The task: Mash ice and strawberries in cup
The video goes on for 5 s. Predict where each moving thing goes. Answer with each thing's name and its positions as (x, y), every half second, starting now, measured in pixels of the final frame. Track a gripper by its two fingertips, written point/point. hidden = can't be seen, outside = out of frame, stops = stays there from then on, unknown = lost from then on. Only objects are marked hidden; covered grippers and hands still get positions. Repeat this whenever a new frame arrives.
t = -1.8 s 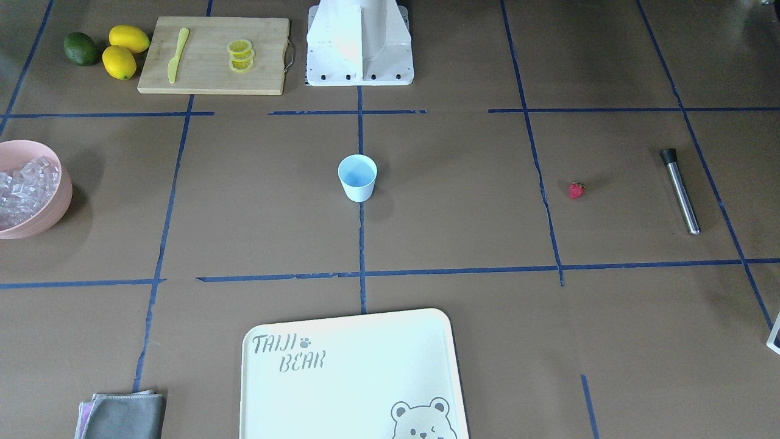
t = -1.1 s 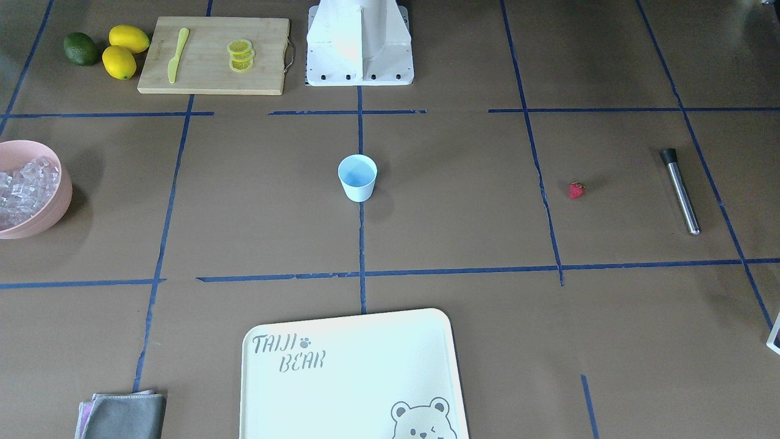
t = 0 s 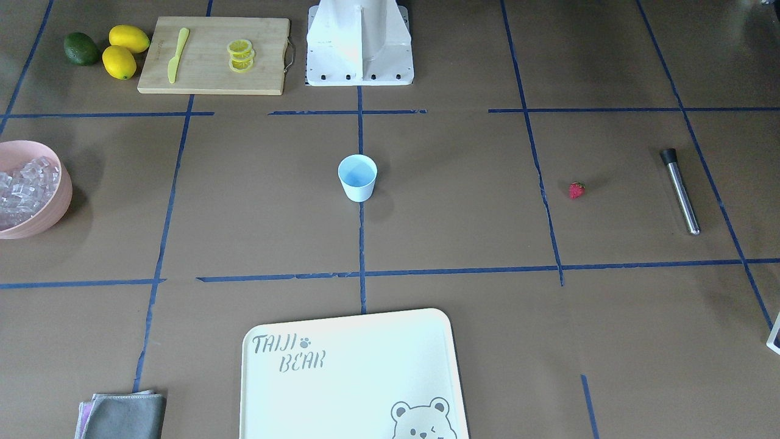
robot's right gripper: outside outside outside (8, 176)/outside (15, 178)/outside (16, 180)/outside (20, 184)/outside (19, 186)/outside (12, 186)/(0, 188) outside outside

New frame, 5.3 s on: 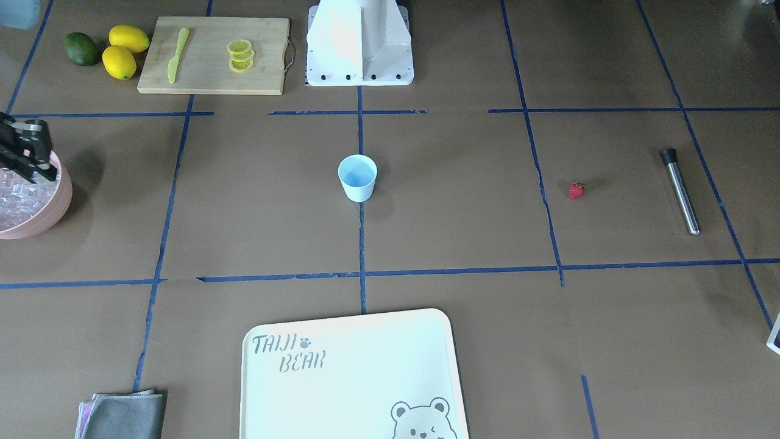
clear ice cube: (43, 180) (163, 183) (284, 185) (348, 184) (355, 179) (359, 177) (358, 180) stops
robot's right gripper: (54, 183)/(40, 185) (209, 182)/(196, 183) (321, 188)/(308, 189) (365, 188)/(354, 189) (368, 181)/(358, 182) (366, 179)/(356, 179) (371, 176)/(350, 177) (380, 164)/(333, 166) (293, 166)/(241, 168) (143, 174)/(84, 178) (37, 169)/outside

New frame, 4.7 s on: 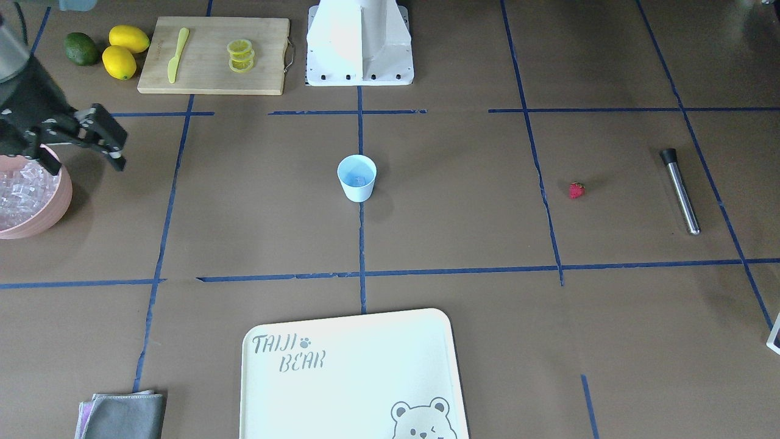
robot's right gripper: (82, 173)/(23, 177) (22, 171)/outside (6, 183)/outside outside outside (5, 198)/outside (5, 200)/outside (11, 203)/outside (10, 204)/outside (13, 204)/outside (10, 205)/outside

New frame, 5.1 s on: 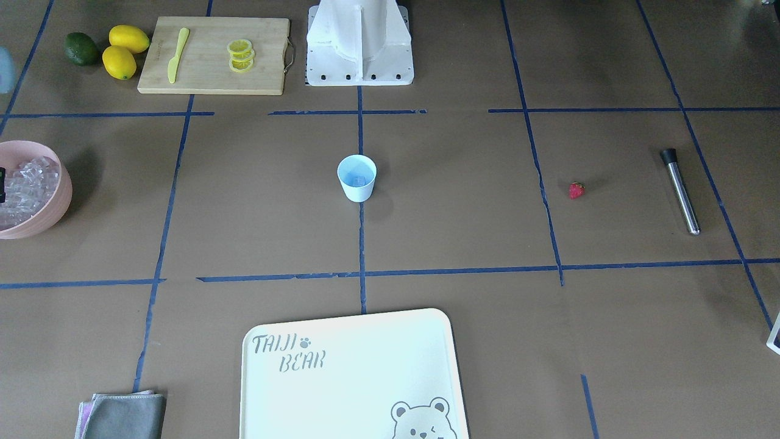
clear ice cube: hidden hidden hidden (268, 152) (287, 154) (315, 156) (344, 158) (357, 163) (358, 170) (358, 177) (358, 182)
robot's right gripper: (7, 206)/outside outside (31, 176)/(15, 178) (224, 164)/(210, 164) (340, 156)/(328, 155) (362, 158)/(350, 158) (363, 166)/(351, 165) (366, 175)/(355, 174) (373, 172)/(352, 171) (385, 166)/(340, 165) (342, 155)/(293, 154)

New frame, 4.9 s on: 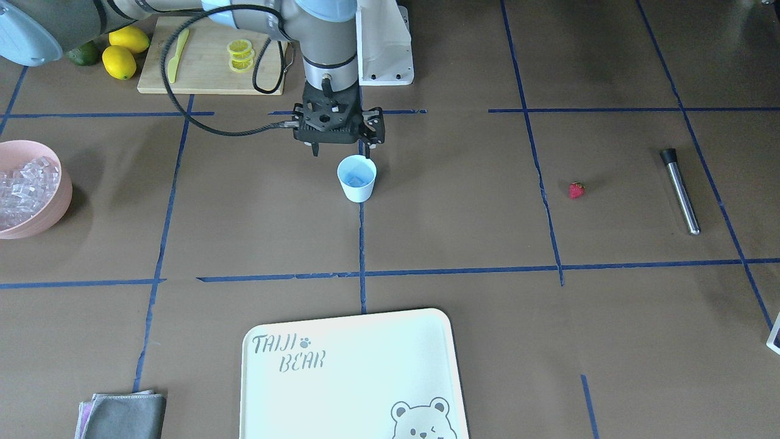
robot's right gripper: (364, 161)/(317, 159) (254, 138)/(199, 140) (131, 131)/(72, 136) (64, 151)/(11, 157) (51, 175)/(3, 178) (44, 186)/(1, 186) (38, 196)/(9, 196) (36, 199)/(7, 198) (36, 200)/(7, 198) (38, 199)/(8, 198) (43, 198)/(14, 196)

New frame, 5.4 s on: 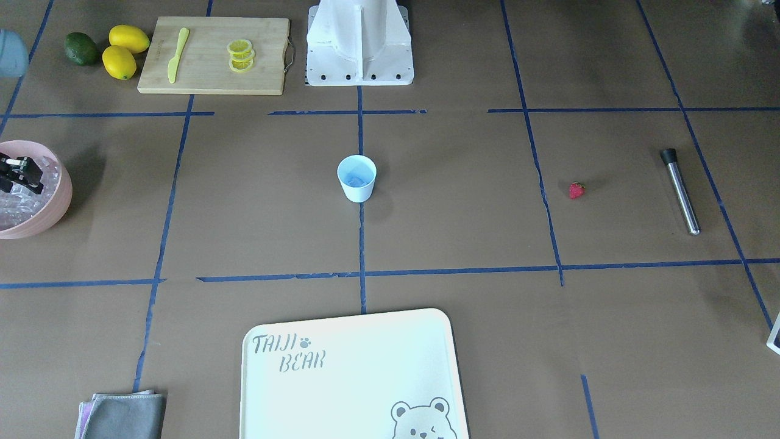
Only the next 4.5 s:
clear ice cube: (21, 193) (15, 189) (40, 170) (186, 162) (292, 163) (362, 167) (361, 167) (359, 167) (356, 173) (353, 180)
robot's right gripper: (44, 198)/(19, 197) (33, 194)/(20, 193) (41, 170)/(27, 170) (194, 171)/(180, 171) (330, 161)/(317, 160) (371, 173)/(359, 172) (370, 174)/(358, 173) (364, 172)/(352, 171) (371, 171)/(347, 169) (377, 168)/(331, 165)

